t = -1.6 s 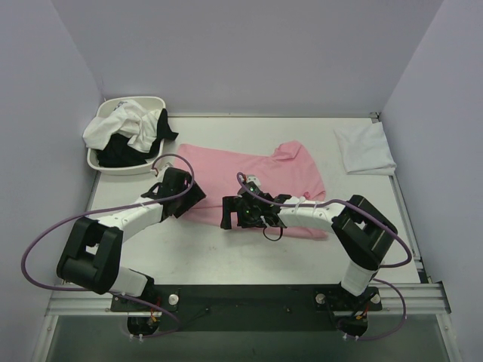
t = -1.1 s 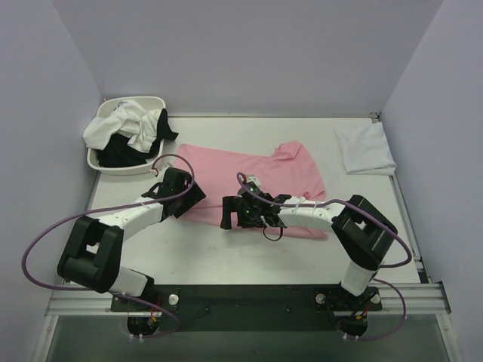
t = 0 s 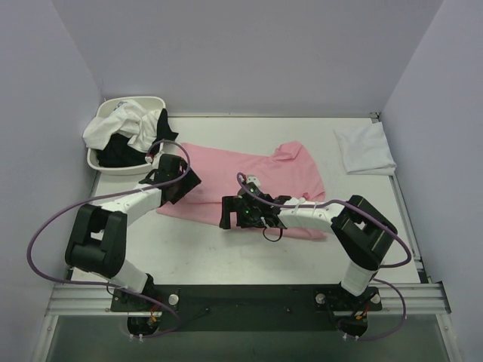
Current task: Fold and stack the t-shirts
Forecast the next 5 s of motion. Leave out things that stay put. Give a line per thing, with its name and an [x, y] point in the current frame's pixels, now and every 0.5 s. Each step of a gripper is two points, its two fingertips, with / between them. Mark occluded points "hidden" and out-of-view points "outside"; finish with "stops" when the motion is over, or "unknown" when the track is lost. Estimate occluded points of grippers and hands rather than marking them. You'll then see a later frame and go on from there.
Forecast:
pink t-shirt: [250, 190] [249, 190] [248, 191] [248, 191] [249, 192] [251, 193] [251, 193] [252, 194] [253, 195] [260, 197] [260, 198]
robot's left gripper: [183, 194]/[199, 181] [188, 175]/[204, 162] [183, 199]/[199, 187] [188, 206]/[203, 193] [191, 199]/[206, 186] [191, 197]/[206, 185] [192, 195]/[207, 182] [195, 185]/[210, 172] [196, 167]/[212, 156] [181, 184]/[199, 173] [192, 205]/[210, 196]
robot's right gripper: [220, 226]/[244, 224] [219, 227]/[243, 225] [219, 228]/[242, 225] [218, 228]/[241, 225] [217, 228]/[241, 225] [217, 227]/[240, 225] [217, 228]/[240, 225] [217, 228]/[240, 225] [217, 228]/[240, 225] [248, 227]/[275, 222] [286, 211]/[315, 212]

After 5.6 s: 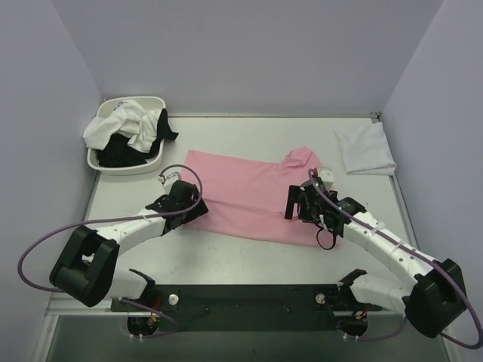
pink t-shirt: [260, 198] [260, 203] [258, 204] [258, 204] [258, 204] [258, 204] [257, 206] [255, 210] [253, 215] [252, 224] [253, 233]
robot's left gripper: [186, 217]/[205, 208] [187, 232]/[205, 222] [186, 237]/[205, 228] [185, 239]/[204, 229] [181, 239]/[201, 230] [184, 220]/[206, 212] [185, 225]/[207, 219] [184, 230]/[206, 224] [181, 243]/[202, 235] [190, 256]/[211, 250] [173, 265]/[195, 258]
robot's right gripper: [287, 212]/[315, 216] [277, 213]/[304, 218] [273, 215]/[298, 220] [263, 195]/[288, 200] [275, 188]/[302, 192] [293, 213]/[321, 217] [293, 224]/[320, 230] [289, 229]/[315, 234] [285, 236]/[312, 242] [284, 249]/[311, 255] [290, 263]/[318, 270]

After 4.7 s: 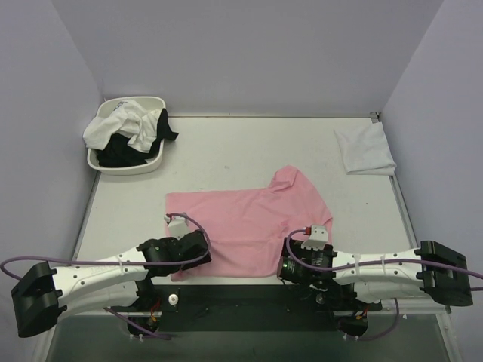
robot's left gripper: [188, 261]/[209, 255] [170, 261]/[193, 253] [191, 235]/[215, 229] [172, 201]/[192, 190] [168, 199]/[185, 187] [176, 193]/[184, 186] [179, 192]/[179, 192] stops
robot's right gripper: [285, 258]/[313, 263] [294, 263]/[323, 270] [276, 227]/[306, 233] [290, 171]/[315, 180] [300, 167]/[321, 177] [298, 168]/[319, 178] [296, 169]/[316, 179] [293, 163]/[309, 171] [291, 171]/[304, 178] [294, 175]/[297, 177] [298, 178]/[300, 178]

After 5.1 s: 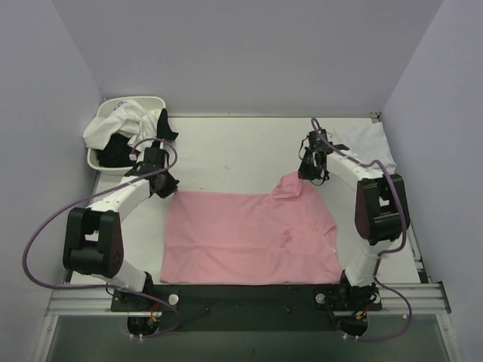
pink t-shirt: [254, 236] [252, 236] [250, 246] [249, 249] [249, 249] [249, 249] [249, 249] [249, 249] [250, 246] [249, 236] [240, 223]
robot's left gripper: [175, 189]/[175, 189] [167, 194]/[167, 194] [165, 211]/[165, 211] [165, 223]/[165, 223] [158, 231]/[170, 221] [159, 219]/[175, 205] [180, 215]/[197, 206] [178, 216]/[195, 207] [173, 223]/[190, 212] [173, 221]/[188, 209] [192, 228]/[207, 218]
robot's right gripper: [300, 177]/[302, 177] [320, 180]/[322, 181] [326, 212]/[328, 213] [327, 238]/[329, 239] [316, 248]/[335, 256] [304, 224]/[331, 231] [297, 213]/[321, 221] [298, 219]/[320, 228] [301, 217]/[323, 228] [293, 192]/[314, 203] [267, 160]/[287, 169]

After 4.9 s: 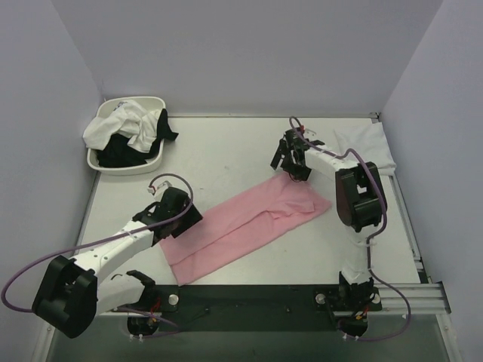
pink t-shirt: [242, 226] [235, 216] [234, 215] [234, 215] [253, 211] [279, 212] [287, 213] [287, 213] [284, 211] [264, 195] [261, 192]
robot's left gripper: [187, 227]/[201, 216] [199, 229]/[216, 221] [200, 220]/[217, 213] [198, 236]/[216, 231] [215, 244]/[233, 241] [280, 251]/[297, 251] [261, 224]/[280, 225] [208, 212]/[226, 207] [207, 212]/[225, 207] [206, 213]/[223, 208] [201, 230]/[219, 225]
robot's right gripper: [275, 169]/[295, 178] [243, 143]/[263, 150] [253, 126]/[278, 131] [275, 146]/[302, 151] [278, 154]/[305, 158] [281, 167]/[308, 171] [276, 171]/[299, 179] [265, 184]/[286, 194] [264, 192]/[285, 202] [245, 176]/[264, 185] [253, 176]/[276, 183]

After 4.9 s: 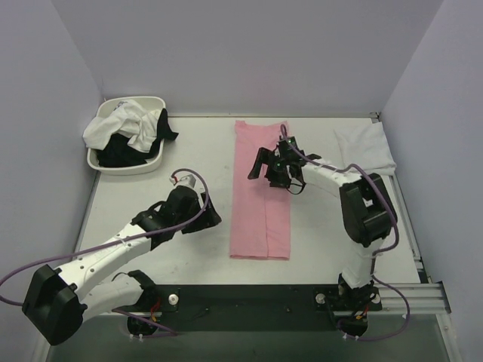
robot's left gripper: [201, 224]/[220, 219] [217, 245]/[233, 240] [227, 253]/[242, 248] [235, 251]/[243, 247] [240, 249]/[240, 249] [229, 250]/[229, 250] [232, 249]/[232, 249] [231, 249]/[231, 249] [231, 249]/[231, 249] [230, 264]/[230, 264] [238, 249]/[238, 249]
robot's right gripper: [249, 177]/[270, 185] [277, 197]/[302, 201] [287, 212]/[313, 217] [291, 219]/[317, 224] [293, 226]/[318, 231] [287, 244]/[311, 250] [278, 255]/[298, 260] [277, 250]/[288, 253] [280, 254]/[281, 255] [283, 264]/[285, 264] [278, 247]/[280, 247]

